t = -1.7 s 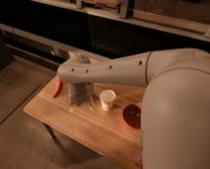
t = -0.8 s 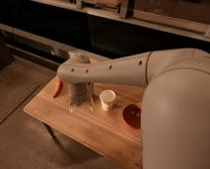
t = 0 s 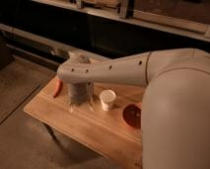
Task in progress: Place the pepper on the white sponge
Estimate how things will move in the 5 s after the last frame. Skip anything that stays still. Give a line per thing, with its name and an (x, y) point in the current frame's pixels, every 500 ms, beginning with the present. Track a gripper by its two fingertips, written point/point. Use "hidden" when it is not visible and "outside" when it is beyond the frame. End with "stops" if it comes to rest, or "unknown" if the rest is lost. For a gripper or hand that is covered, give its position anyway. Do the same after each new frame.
robot's right gripper: (73, 111)/(93, 109) (73, 111)/(93, 109) (69, 103)/(89, 99) (57, 102)/(77, 96) (50, 99)/(69, 91) (50, 88)/(68, 81) (57, 80)/(75, 75) (60, 78)/(79, 76) (52, 87)/(70, 83) (44, 92)/(62, 86) (41, 89)/(58, 82)

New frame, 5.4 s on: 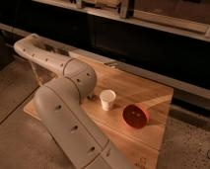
red chili pepper: hidden hidden (58, 88) (58, 88) (58, 88) (59, 87) (59, 85) (59, 80) (60, 75) (63, 73) hidden
robot's right gripper: (42, 86)/(59, 79) (46, 83)/(62, 78) (51, 85)/(67, 79) (53, 89)/(68, 83) (55, 90)/(68, 86) (60, 88)/(62, 88) (60, 84)/(61, 84) (62, 80)/(63, 80) (66, 75)/(67, 75) (69, 74)/(70, 74) (77, 72)/(78, 71)

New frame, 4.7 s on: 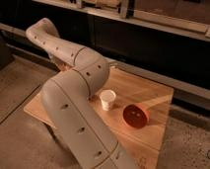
red chili pepper: (65, 72) hidden hidden (79, 89) (75, 96) (73, 97) hidden hidden hidden (74, 96) (73, 99)
robot's right gripper: (73, 73)/(75, 72) (79, 71)/(80, 71) (81, 74)/(83, 74) (81, 85)/(82, 84) (75, 92)/(77, 92) (74, 94)/(75, 94) (71, 91)/(73, 90) (74, 90)/(75, 89) (76, 90)/(78, 90) (74, 93)/(76, 92) (74, 96)/(76, 96)

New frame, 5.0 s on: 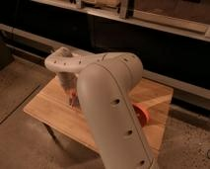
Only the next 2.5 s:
robot's right gripper: (74, 96)/(76, 96) (72, 97)/(73, 96) (73, 93)/(74, 93) (75, 94)/(77, 93) (73, 95)/(79, 93) (72, 97)/(80, 94)

